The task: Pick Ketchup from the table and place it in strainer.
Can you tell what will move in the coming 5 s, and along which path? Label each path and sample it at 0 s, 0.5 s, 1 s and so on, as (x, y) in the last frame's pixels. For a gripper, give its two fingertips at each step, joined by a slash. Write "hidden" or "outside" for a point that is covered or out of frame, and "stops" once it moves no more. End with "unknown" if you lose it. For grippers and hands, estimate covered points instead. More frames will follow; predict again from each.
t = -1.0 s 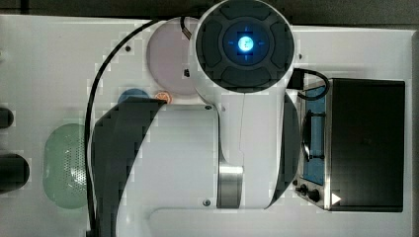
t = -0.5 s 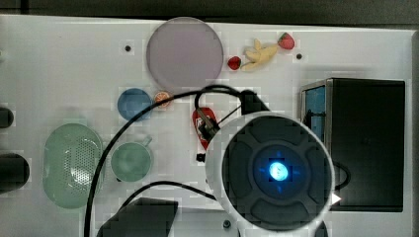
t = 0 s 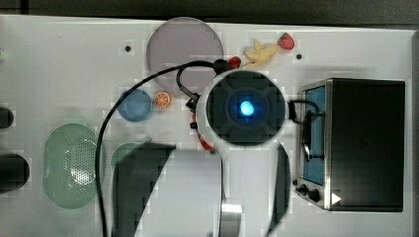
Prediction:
red ketchup bottle: (209, 135) (209, 135) (209, 135) hidden hidden hidden hidden (113, 160) hidden hidden hidden
gripper: (238, 137)/(204, 112) (231, 131)/(198, 127) (227, 125)/(198, 128) (226, 124)/(199, 127) (217, 133)/(199, 135) (222, 132)/(201, 134) (195, 115)/(169, 118) (128, 133)/(103, 135) (67, 156)/(43, 156) (64, 163)/(40, 161) (87, 161)/(56, 156)

